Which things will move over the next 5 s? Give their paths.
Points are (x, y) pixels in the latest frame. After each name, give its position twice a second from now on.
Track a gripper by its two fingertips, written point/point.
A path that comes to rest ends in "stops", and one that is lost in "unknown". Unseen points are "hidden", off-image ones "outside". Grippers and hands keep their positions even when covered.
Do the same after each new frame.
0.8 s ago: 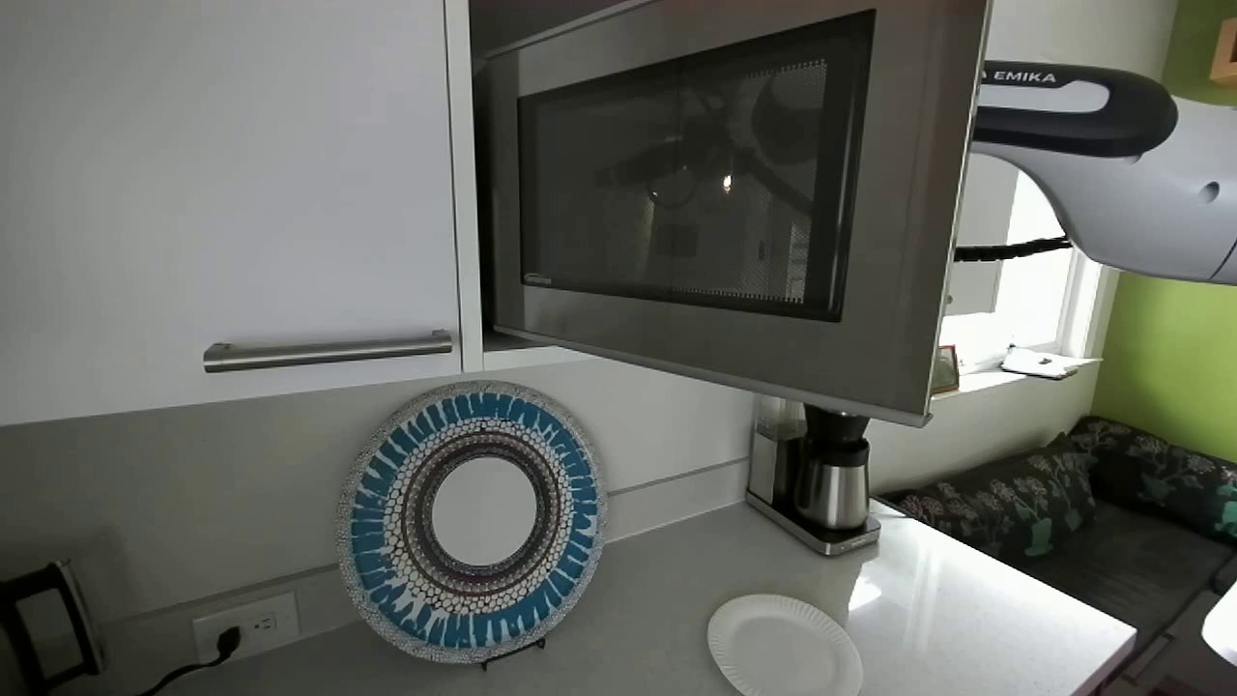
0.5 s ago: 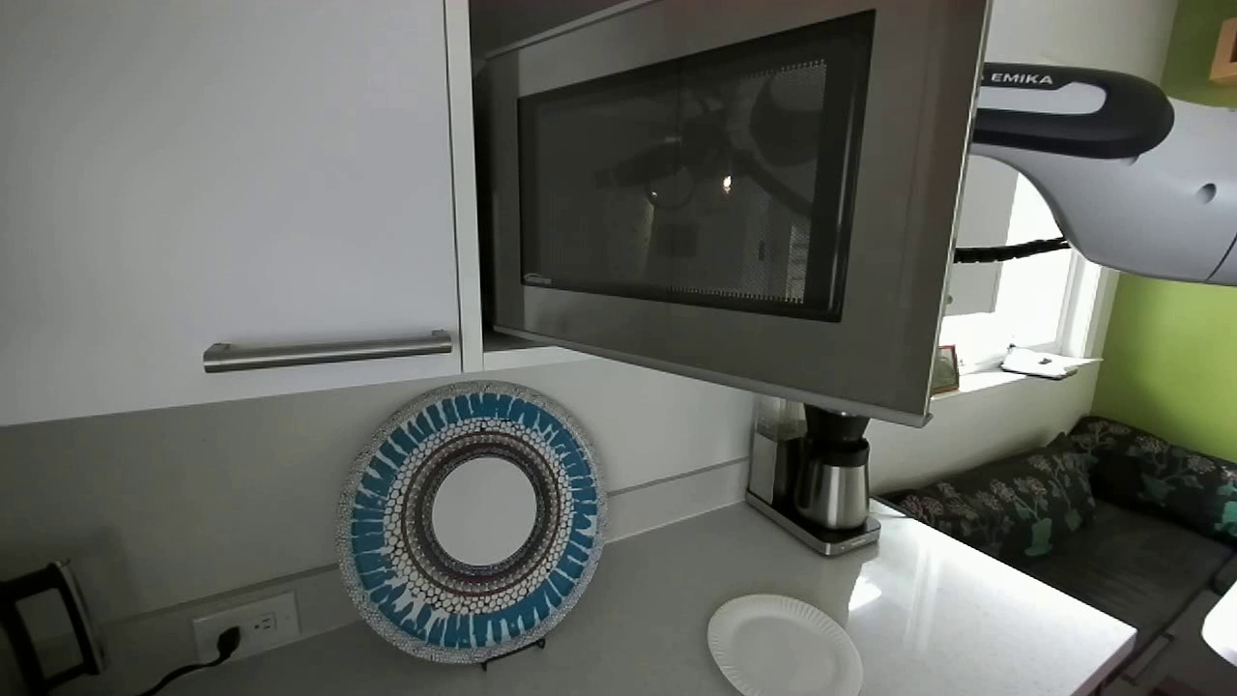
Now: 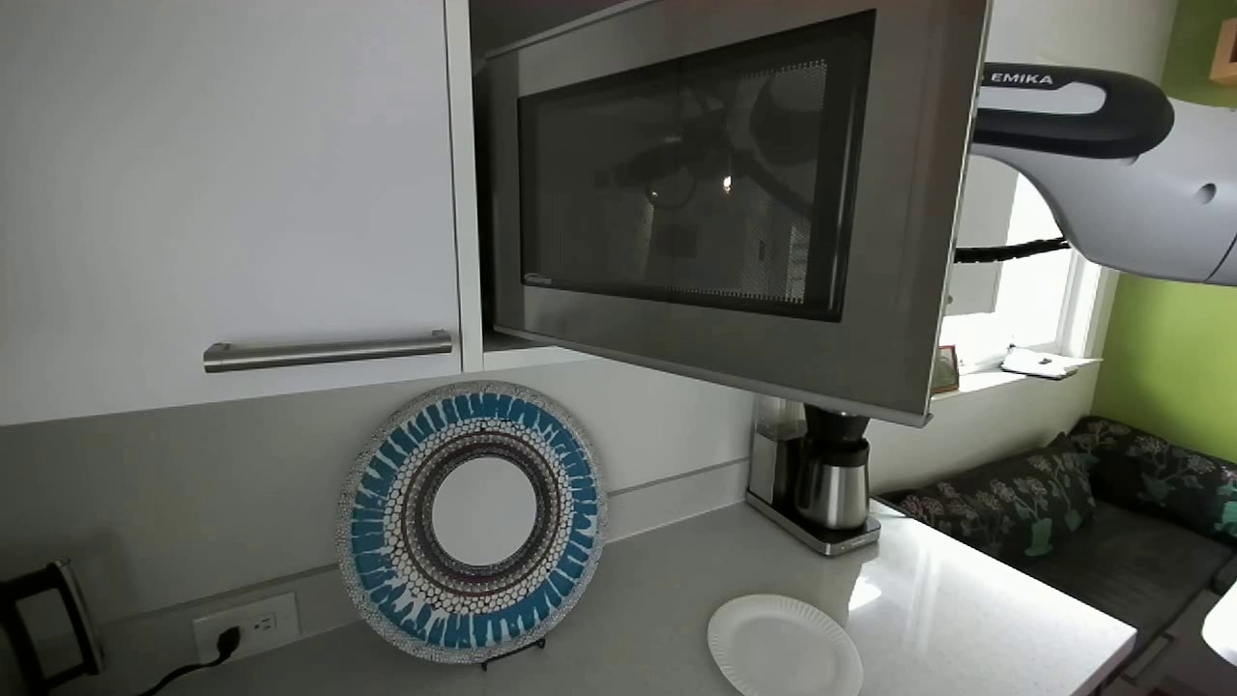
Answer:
stainless steel microwave door: (719, 193) (715, 193) (692, 193) (671, 193) (656, 193) (648, 193) stops
black two-finger robot gripper: (744, 275)/(696, 240) (742, 275)/(694, 240) (735, 273)/(687, 238) (726, 270)/(678, 235) (716, 269)/(667, 233) (706, 267)/(658, 229) (713, 244)/(661, 201) (729, 225)/(674, 179) (744, 218)/(686, 171) (755, 213)/(694, 166) (764, 213)/(702, 167)

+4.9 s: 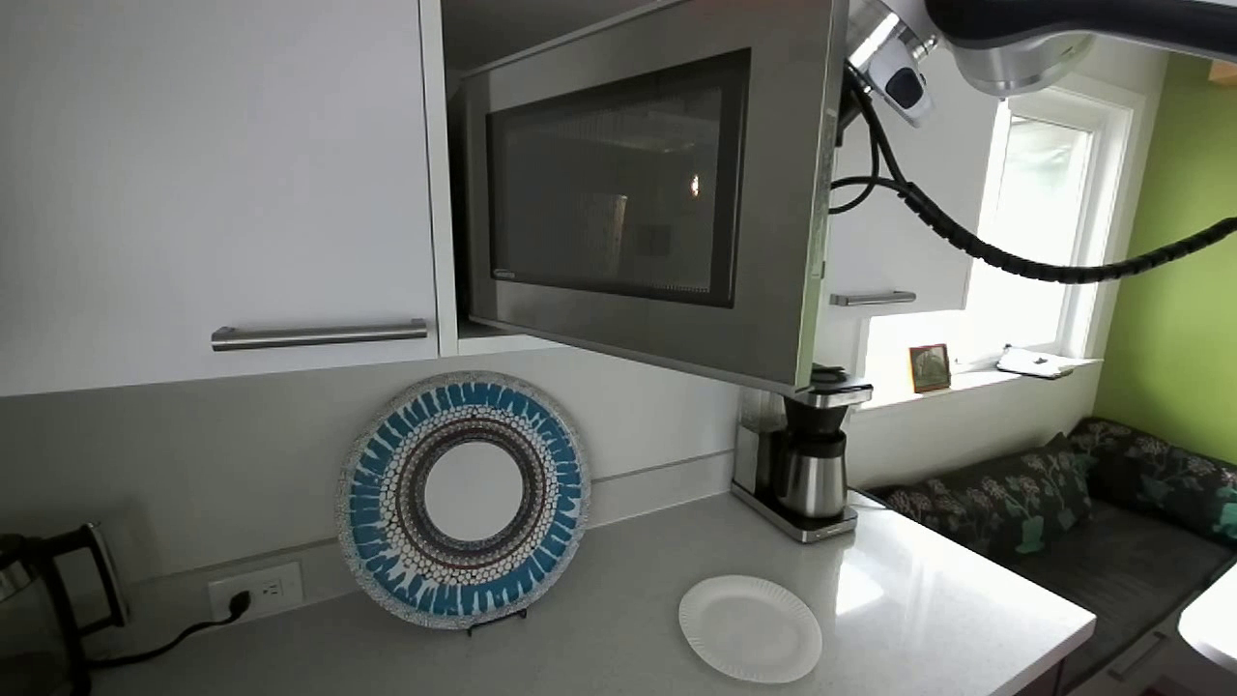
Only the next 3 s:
black two-finger robot gripper: (758, 213)/(696, 166) (783, 215)/(719, 169) (814, 215)/(747, 169) (844, 210)/(775, 166) (845, 205)/(778, 163) (857, 198)/(792, 159) (868, 191)/(804, 155)

